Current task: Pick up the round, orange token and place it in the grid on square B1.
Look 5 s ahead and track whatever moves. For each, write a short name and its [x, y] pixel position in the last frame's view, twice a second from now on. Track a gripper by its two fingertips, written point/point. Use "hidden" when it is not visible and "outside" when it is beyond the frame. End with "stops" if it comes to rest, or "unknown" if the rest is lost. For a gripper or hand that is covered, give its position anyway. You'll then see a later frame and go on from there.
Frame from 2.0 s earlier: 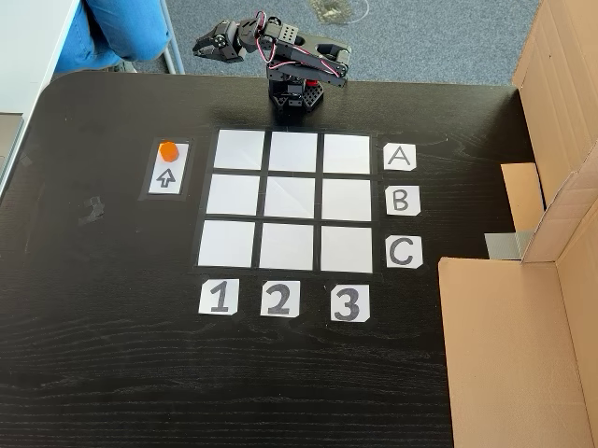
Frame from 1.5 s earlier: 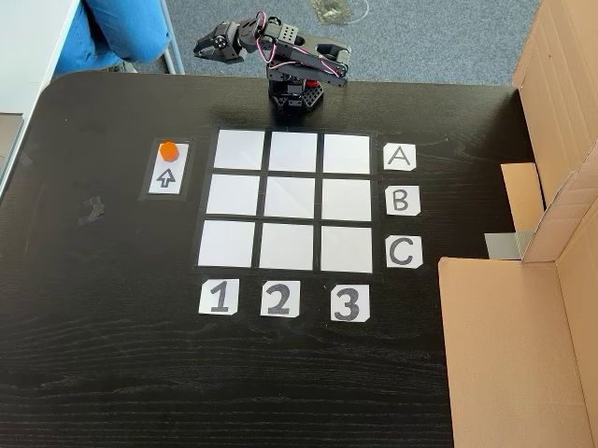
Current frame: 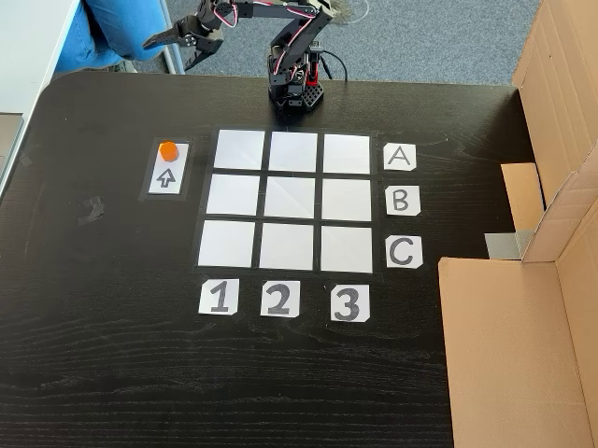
round orange token: [168, 151] [168, 151] [168, 151] [168, 151] [168, 151] [167, 152] [165, 149] [162, 141] [162, 126] [175, 116] [184, 115]
gripper: [185, 70]/[179, 43] [175, 76]/[157, 32] [180, 99]/[159, 55] [185, 121]/[159, 79] [181, 134]/[156, 92] [180, 143]/[154, 101] [177, 152]/[172, 145] [167, 141]/[162, 134] [171, 129]/[163, 124] [185, 118]/[175, 113] [195, 115]/[184, 111]

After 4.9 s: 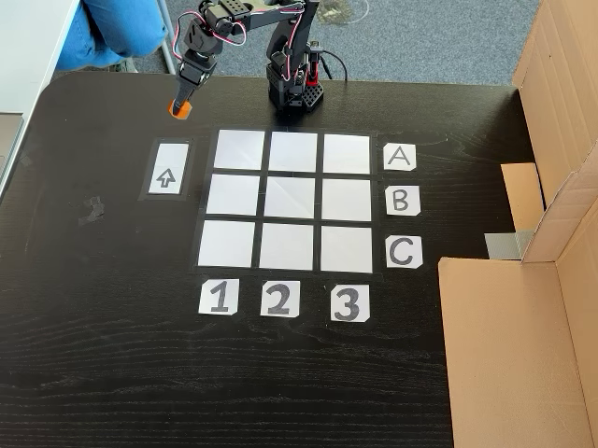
round orange token: [179, 108] [197, 132] [210, 153] [222, 173] [231, 188] stops
gripper: [190, 111]/[179, 106] [208, 133]/[197, 130] [227, 156]/[216, 156] [234, 174]/[224, 176] [238, 184]/[227, 185] [242, 184]/[213, 189] [232, 165]/[193, 163] [172, 85]/[131, 43] outside [182, 41]/[183, 41] [194, 55]/[194, 55]

